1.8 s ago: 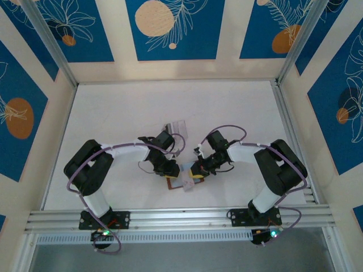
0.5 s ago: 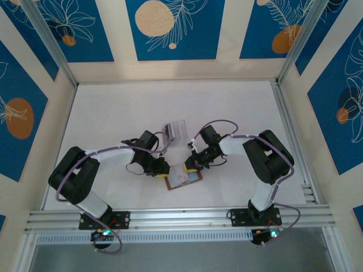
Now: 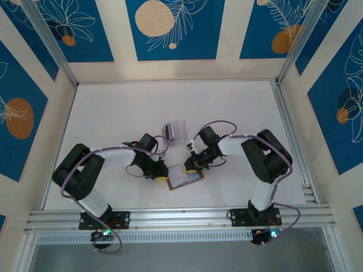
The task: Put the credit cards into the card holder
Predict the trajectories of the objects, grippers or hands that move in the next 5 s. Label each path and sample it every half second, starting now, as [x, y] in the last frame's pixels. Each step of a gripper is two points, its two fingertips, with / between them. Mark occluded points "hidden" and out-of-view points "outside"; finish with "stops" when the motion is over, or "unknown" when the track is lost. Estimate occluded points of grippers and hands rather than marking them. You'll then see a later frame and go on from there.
robot's right gripper: [184, 172]/[184, 172] [180, 174]/[180, 174] [178, 173]/[182, 174] [183, 171]/[188, 171] [188, 164]/[193, 162] [190, 169]/[195, 167] [191, 169]/[191, 169] [184, 167]/[184, 166] [171, 169]/[176, 168] [175, 164]/[183, 163] [190, 172]/[201, 172]

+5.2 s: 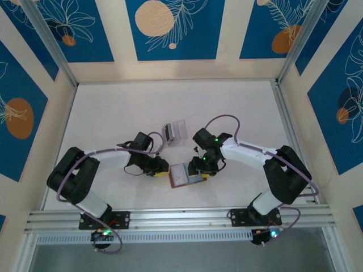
robot's left gripper: [165, 173]/[169, 171] [166, 175]/[170, 173] [166, 173]/[169, 171] [166, 171]/[168, 170] [170, 170]/[172, 169] [172, 165]/[173, 164] [163, 150]/[164, 149] [163, 140]/[164, 139] stops
robot's right gripper: [192, 175]/[202, 175] [181, 170]/[186, 170] [171, 174]/[180, 174] [169, 173]/[179, 173] [171, 172]/[181, 172] [173, 167]/[182, 168] [173, 132]/[179, 132] [170, 132]/[178, 132] [167, 132]/[175, 132] [168, 132]/[175, 132] [170, 132]/[175, 132]

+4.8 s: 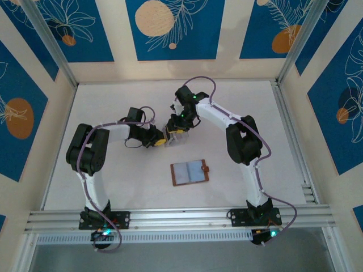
robot's left gripper: [165, 141]/[166, 140] [165, 141]/[166, 140] [165, 142]/[166, 140] [165, 142]/[166, 141] [165, 142]/[166, 141] [165, 142]/[166, 141] [165, 142]/[166, 141] [164, 138]/[165, 137] [164, 130]/[165, 129] [164, 130]/[165, 129] [167, 131]/[169, 130]
robot's right gripper: [169, 132]/[175, 132] [172, 132]/[175, 132] [169, 131]/[176, 131] [169, 131]/[176, 131] [169, 130]/[175, 131] [171, 131]/[175, 131] [170, 128]/[175, 129] [172, 127]/[176, 128] [172, 129]/[176, 129] [174, 132]/[175, 132] [177, 134]/[177, 134]

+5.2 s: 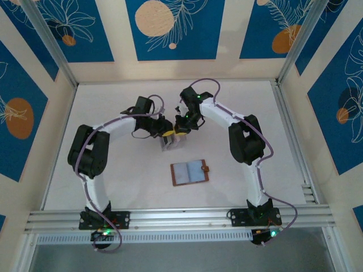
pale pink credit card: [176, 135] [179, 134] [182, 133] [182, 133] [183, 132] [185, 132] [185, 130] [186, 126] [191, 141] [192, 163] [190, 170]
robot's left gripper: [173, 132]/[175, 131] [177, 134]/[178, 133] [179, 133]/[181, 132] [179, 133]/[181, 132] [180, 133]/[181, 132] [180, 133]/[181, 132] [179, 133]/[181, 132] [178, 131]/[180, 129] [173, 131]/[175, 129] [171, 160]/[173, 159] [172, 159]/[174, 158]
robot's right gripper: [177, 134]/[178, 134] [181, 134]/[181, 134] [182, 132]/[184, 132] [182, 132]/[184, 133] [184, 132]/[184, 132] [188, 129]/[188, 129] [189, 126]/[190, 126] [190, 125]/[191, 125] [194, 137]/[195, 137] [195, 165]/[196, 165] [193, 168]/[193, 168]

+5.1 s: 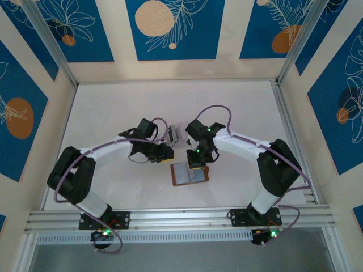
pale pink credit card: [190, 171] [190, 171] [191, 172] [195, 172] [196, 171] [192, 171] [190, 175] stops
robot's left gripper: [172, 159]/[175, 158] [173, 160]/[176, 159] [173, 161]/[176, 160] [174, 174]/[177, 173] stops
robot's right gripper: [192, 168]/[193, 168] [190, 169]/[193, 169] [191, 171]/[191, 171] [196, 170]/[196, 170] [200, 172]/[200, 172] [192, 169]/[193, 169] [193, 174]/[193, 174] [195, 177]/[195, 177] [193, 178]/[193, 178] stops

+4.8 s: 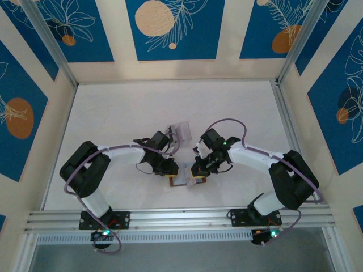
pale pink credit card: [191, 178] [189, 176] [187, 173] [185, 173] [182, 172] stops
robot's right gripper: [192, 176]/[193, 176] [192, 175]/[192, 175] [189, 172]/[189, 173] [188, 171]/[188, 171] [186, 172]/[187, 172] [184, 173]/[185, 173] [181, 174]/[181, 174] [179, 173]/[184, 174] [183, 173]/[189, 173] [191, 162]/[195, 161] [192, 166]/[197, 165]

